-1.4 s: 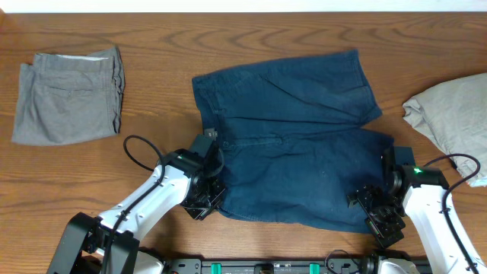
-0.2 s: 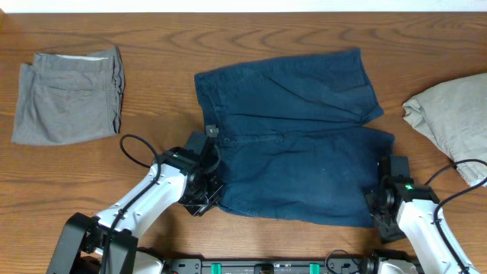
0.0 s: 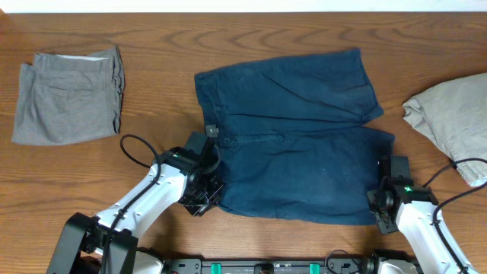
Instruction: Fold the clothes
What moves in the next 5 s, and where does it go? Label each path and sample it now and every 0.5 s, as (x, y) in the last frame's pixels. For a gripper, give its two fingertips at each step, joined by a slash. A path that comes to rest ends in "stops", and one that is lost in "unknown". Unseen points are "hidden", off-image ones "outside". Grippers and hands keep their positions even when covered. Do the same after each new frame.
dark blue shorts: (294, 140) (291, 135) (289, 131) (285, 125) (279, 118) (272, 110) (273, 109) (274, 108) (265, 117) (247, 133) (248, 139)
robot's left gripper: (216, 204)/(217, 203) (217, 202)/(218, 202) (209, 191)/(210, 191) (195, 149)/(195, 149) (185, 110)/(186, 109) (177, 112)/(191, 96) (172, 129)/(193, 108) (190, 125)/(200, 115) (201, 137)/(201, 136) (193, 125)/(194, 124) (193, 126)/(194, 126)
robot's right gripper: (382, 209)/(386, 221) (383, 218)/(383, 218) (395, 194)/(395, 194) (396, 129)/(396, 129) (365, 72)/(365, 72) (329, 55)/(361, 63) (321, 94)/(352, 102) (312, 99)/(339, 104) (294, 112)/(294, 112) (241, 152)/(241, 152) (252, 137)/(259, 135)

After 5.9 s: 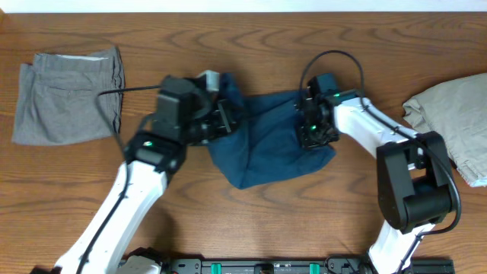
dark blue shorts: (266, 135) (253, 132) (256, 134) (259, 136) (258, 138) (254, 140) (239, 146) stops
robot's left gripper: (248, 111)/(249, 111) (283, 119)/(284, 118) (295, 132)/(304, 130) (219, 85)/(232, 79) (215, 99)/(229, 90) (172, 102)/(185, 90) (137, 118)/(150, 103) (137, 119)/(162, 104) (135, 129)/(162, 110) (146, 132)/(170, 111) (163, 126)/(173, 119)
robot's right gripper: (299, 145)/(302, 145) (290, 149)/(293, 149) (286, 151)/(294, 149) (295, 148)/(311, 147) (293, 143)/(308, 141) (241, 152)/(250, 145) (249, 166)/(266, 156) (295, 119)/(320, 116) (291, 106)/(313, 116) (292, 109)/(301, 115) (291, 113)/(293, 114)

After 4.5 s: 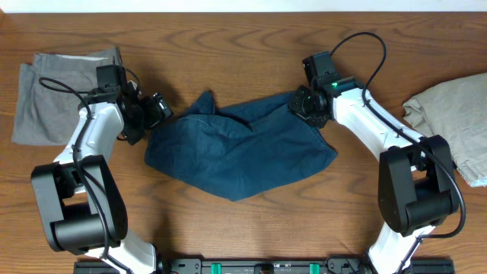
dark blue shorts: (239, 146) (243, 146) (240, 142) (240, 142) (241, 141) (241, 141) (241, 141) (242, 138) (247, 105) (255, 59) (262, 74)
robot's left gripper: (146, 131)/(171, 111) (165, 125)/(172, 120) (159, 100)/(160, 100) (158, 125)/(159, 125) (157, 125)/(158, 125) (157, 125)/(158, 125) (157, 125)/(158, 125) (157, 117)/(157, 117) (156, 84)/(157, 84) outside outside
robot's right gripper: (292, 109)/(301, 115) (291, 114)/(292, 114) (321, 90)/(323, 91) (291, 117)/(307, 125) (288, 110)/(300, 117) (289, 99)/(302, 107) (289, 103)/(292, 104) (301, 100)/(301, 100) (340, 66)/(340, 66) outside (391, 5)/(391, 5)

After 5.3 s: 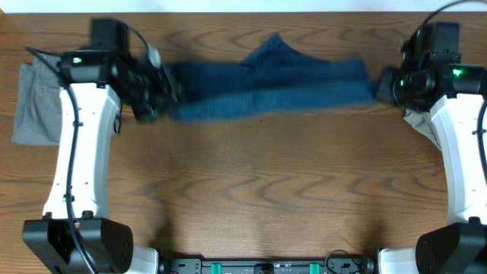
dark blue shorts: (266, 84) (266, 128) (266, 128) (266, 128) (265, 127) (262, 120) (262, 102) (264, 93) (273, 65) (281, 22) (216, 43)
robot's left gripper: (184, 114)/(186, 112) (166, 162)/(189, 150) (176, 187)/(197, 174) (192, 195)/(207, 181) (201, 187)/(202, 186) (196, 165)/(197, 164) (178, 98)/(179, 97) (163, 55)/(164, 55) outside outside (180, 49)/(181, 49)
robot's right gripper: (383, 98)/(384, 99) (384, 133)/(414, 141) (358, 155)/(392, 170) (343, 168)/(368, 192) (345, 184)/(348, 188) (346, 152)/(346, 152) (381, 89)/(381, 89) (444, 57)/(444, 57) outside outside (443, 45)/(443, 45)

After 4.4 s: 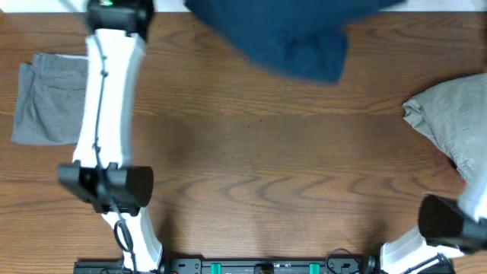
dark blue shorts: (289, 19) (225, 40) (189, 56) (195, 66) (196, 68) (216, 71) (240, 73) (269, 84) (285, 106) (268, 135) (255, 160)
robot's left gripper: outside (174, 30)/(175, 30) (182, 100)/(183, 100) (198, 110)/(199, 110) (195, 109)/(196, 109) (195, 109)/(196, 109) (201, 94)/(202, 94) (227, 108)/(228, 108) (227, 152)/(228, 152) (203, 195)/(204, 195) (184, 175)/(185, 174)
robot's right gripper: outside (461, 33)/(461, 33) (347, 68)/(359, 71) (289, 86)/(305, 90) (286, 73)/(302, 78) (290, 73)/(295, 75) (333, 78)/(333, 78) (411, 105)/(411, 105) (418, 151)/(418, 151) (414, 182)/(414, 182) (409, 138)/(415, 141)

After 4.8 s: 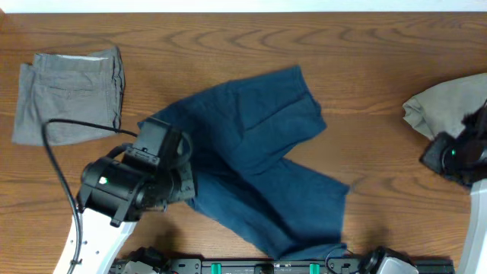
dark blue shorts: (255, 160) (255, 159) (255, 159) (256, 157) (257, 155) (259, 152) (259, 151) (268, 131) (273, 118) stops
robot's left gripper: (185, 185)/(186, 184) (186, 177)/(187, 176) (186, 177)/(187, 176) (187, 174)/(188, 174) (196, 148)/(196, 147) (191, 158)/(192, 158) (190, 160)/(191, 159) (199, 134)/(200, 133) stops
robot's right gripper: (433, 156)/(433, 156) (377, 141)/(387, 145) (314, 86)/(327, 86) (290, 80)/(302, 79) (307, 65)/(307, 65) (300, 62)/(320, 60) (292, 70)/(299, 68) (324, 44)/(324, 44) (329, 76)/(361, 81) (346, 94)/(379, 112) (354, 105)/(389, 128)

